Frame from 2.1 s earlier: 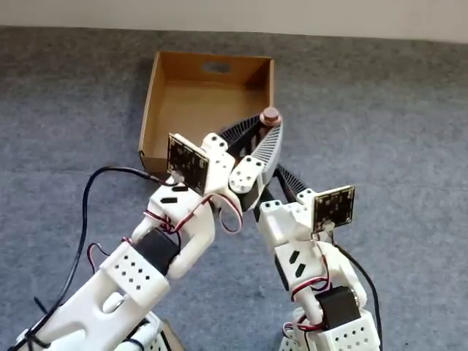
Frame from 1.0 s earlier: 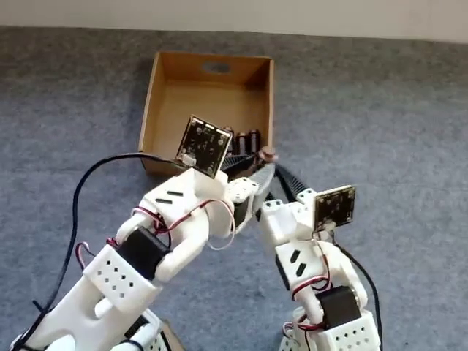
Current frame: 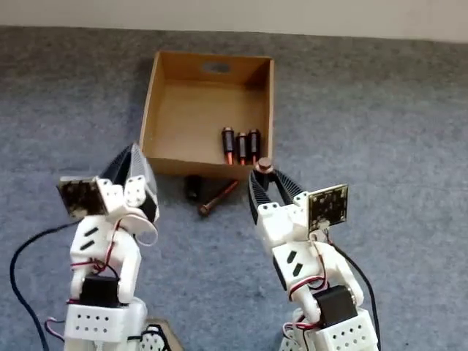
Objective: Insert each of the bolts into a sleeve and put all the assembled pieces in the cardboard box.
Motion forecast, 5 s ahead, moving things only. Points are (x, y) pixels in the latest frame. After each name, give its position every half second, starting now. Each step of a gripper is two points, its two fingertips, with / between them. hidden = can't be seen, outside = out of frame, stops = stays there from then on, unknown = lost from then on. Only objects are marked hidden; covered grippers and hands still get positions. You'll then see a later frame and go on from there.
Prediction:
copper bolt: (263, 178) (262, 162) (254, 104) hidden (211, 139) (211, 142) (211, 144) (211, 145) hidden hidden hidden
black sleeve: (263, 177) (263, 161) (254, 100) hidden hidden hidden hidden (212, 142) hidden hidden hidden
left gripper: (132, 144)/(137, 144) (130, 167)/(135, 167) (134, 170)/(139, 170) (136, 171)/(140, 171) (136, 171)/(140, 171) (136, 171)/(140, 171) (136, 171)/(140, 171) (136, 171)/(140, 171) (127, 171)/(131, 171) (111, 172)/(116, 172) (96, 172)/(100, 172)
right gripper: (252, 173)/(273, 170) (252, 157)/(274, 154) (241, 97)/(264, 95) (224, 96)/(243, 95) (208, 126)/(224, 126) (204, 139)/(220, 139) (204, 142)/(222, 142) (202, 139)/(223, 139) (201, 146)/(222, 145) (201, 163)/(222, 161) (200, 180)/(222, 177)

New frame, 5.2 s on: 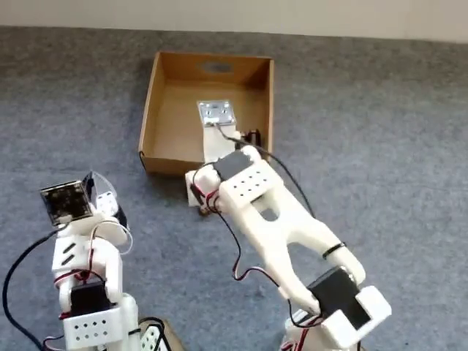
left gripper: (90, 173)/(94, 173) (88, 172)/(93, 172) (88, 172)/(92, 172) (88, 172)/(92, 172) (89, 172)/(93, 172) (89, 172)/(94, 172) (89, 172)/(94, 172) (92, 172)/(96, 172) (106, 172)/(111, 172) (118, 174)/(123, 174) (131, 177)/(136, 178)
right gripper: (200, 187)/(222, 183) (186, 187)/(208, 183) (185, 190)/(203, 187) (200, 194)/(216, 191) (249, 211)/(265, 209) (271, 228)/(287, 225) (271, 233)/(287, 230) (273, 232)/(289, 229) (280, 228)/(296, 225) (283, 214)/(300, 213) (282, 210)/(300, 210)

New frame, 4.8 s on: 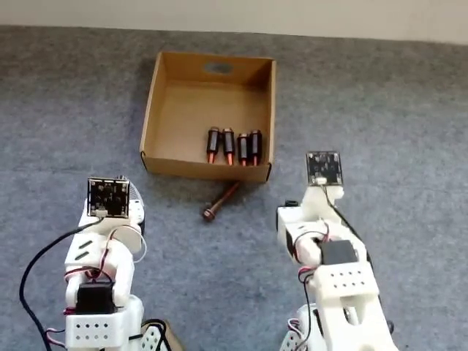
copper bolt: (222, 201) (222, 201) (222, 201) (222, 201) (222, 201) hidden (181, 210) (183, 231) (183, 233) (183, 223) (183, 214)
left gripper: (120, 176)/(125, 176) (148, 178)/(153, 179) (181, 191)/(190, 195) (203, 201)/(216, 210) (206, 204)/(217, 213) (196, 210)/(204, 219) (170, 210)/(175, 220) (165, 230)/(170, 252) (167, 230)/(172, 243) (169, 223)/(176, 234) (171, 215)/(180, 225)

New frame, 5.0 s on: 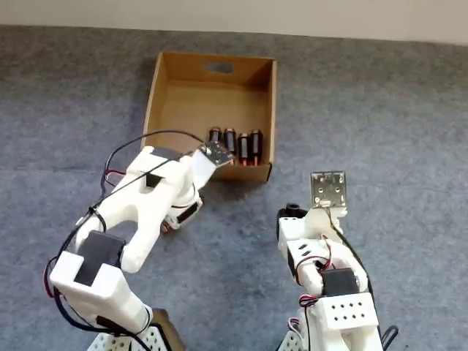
copper bolt: (183, 214) (189, 224) (195, 234) (198, 240) (198, 240) (195, 217) (199, 214) (197, 215) (196, 216) (191, 216) (190, 223)
left gripper: (171, 215)/(180, 225) (174, 216)/(182, 227) (177, 217)/(183, 229) (180, 222)/(185, 235) (182, 235)/(187, 247) (176, 203)/(187, 203) (183, 201)/(197, 199) (182, 204)/(196, 200) (181, 206)/(195, 202) (181, 205)/(194, 203) (186, 210)/(196, 210)

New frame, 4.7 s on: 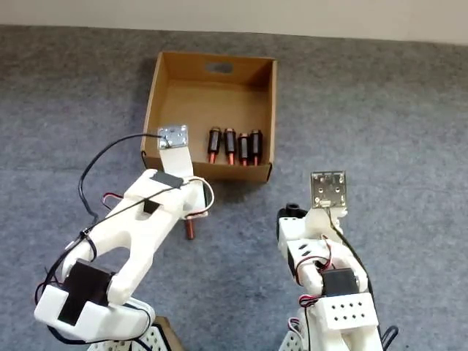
copper bolt: (189, 216) (191, 228) (195, 234) (200, 235) (199, 226) (208, 196) (224, 156) (255, 150) (268, 148) (269, 141) (264, 133)
black sleeve: (292, 212) (292, 212) (292, 212) (292, 212) (292, 212) (285, 199) (272, 178) (269, 172) hidden hidden (268, 173)
left gripper: (182, 204)/(193, 203) (188, 214)/(199, 215) (193, 219)/(204, 221) (198, 222)/(210, 224) (196, 210)/(207, 212) (203, 179)/(217, 181) (217, 139)/(235, 141) (248, 132)/(268, 136) (263, 129)/(281, 134) (264, 122)/(282, 127) (257, 113)/(276, 117)
right gripper: (282, 212)/(301, 211) (282, 212)/(301, 211) (282, 212)/(301, 211) (282, 212)/(301, 211) (282, 212)/(301, 211) (274, 198)/(294, 196) (261, 176)/(283, 172) (257, 168)/(279, 163) stops

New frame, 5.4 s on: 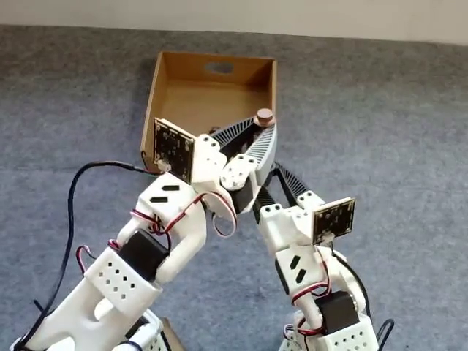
copper bolt: (263, 137) (272, 145) (274, 151) (274, 151) (270, 160) (272, 168) (272, 172) (272, 173) (270, 169) (271, 157) (221, 88)
black sleeve: (268, 174) hidden hidden hidden hidden hidden (272, 172) (272, 171) (271, 167) (271, 154) (221, 83)
left gripper: (256, 118)/(274, 123) (269, 126)/(287, 133) (271, 132)/(289, 139) (269, 132)/(286, 138) (263, 143)/(281, 149) (264, 152)/(278, 160) (255, 160)/(267, 166) (224, 168)/(235, 169) (172, 175)/(180, 176) (130, 181)/(136, 181) (130, 181)/(136, 181)
right gripper: (257, 170)/(277, 165) (258, 174)/(280, 169) (260, 174)/(282, 170) (262, 171)/(284, 166) (260, 170)/(282, 166) (262, 168)/(283, 164) (261, 168)/(283, 164) (260, 167)/(284, 163) (258, 162)/(284, 158) (256, 147)/(286, 144) (209, 80)/(232, 81)

